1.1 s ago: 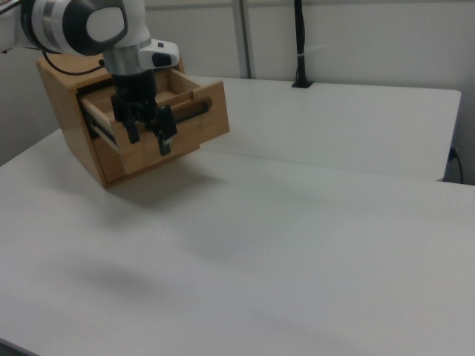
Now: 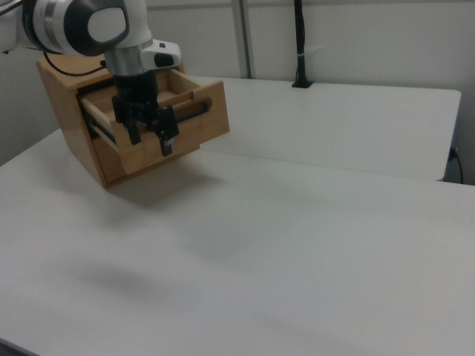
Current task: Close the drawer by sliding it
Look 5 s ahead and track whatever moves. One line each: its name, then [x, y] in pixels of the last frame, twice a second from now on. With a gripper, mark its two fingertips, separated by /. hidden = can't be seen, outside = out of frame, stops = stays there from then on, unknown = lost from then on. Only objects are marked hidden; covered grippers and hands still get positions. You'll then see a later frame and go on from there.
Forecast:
wooden drawer with dark handle: [160, 119] [160, 119] [160, 119] [160, 119] [160, 119] [160, 119] [160, 119] [151, 113] [142, 106] [132, 100] [129, 98]
gripper: [168, 154]/[139, 144] [163, 156]/[146, 151] [157, 155]/[156, 155] [171, 156]/[171, 156] [186, 158]/[185, 158] [194, 153]/[194, 153] [184, 146]/[184, 146] [166, 142]/[166, 142] [149, 129]/[149, 129] [128, 116]/[127, 116] [114, 108]/[114, 108]

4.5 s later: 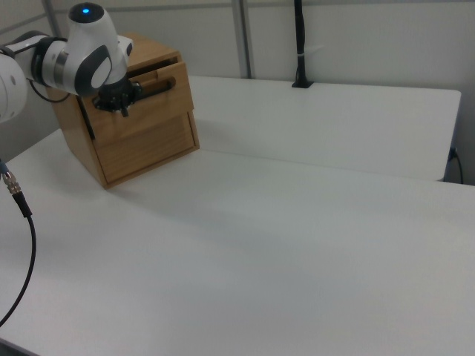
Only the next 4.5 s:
gripper: [126, 115]/[126, 115] [113, 108]/[113, 108] [111, 107]/[110, 107] [129, 119]/[129, 119] [167, 140]/[167, 140] [195, 152]/[195, 152] [172, 142]/[171, 142] [171, 137]/[152, 134] [171, 138]/[141, 134] [169, 138]/[139, 131]

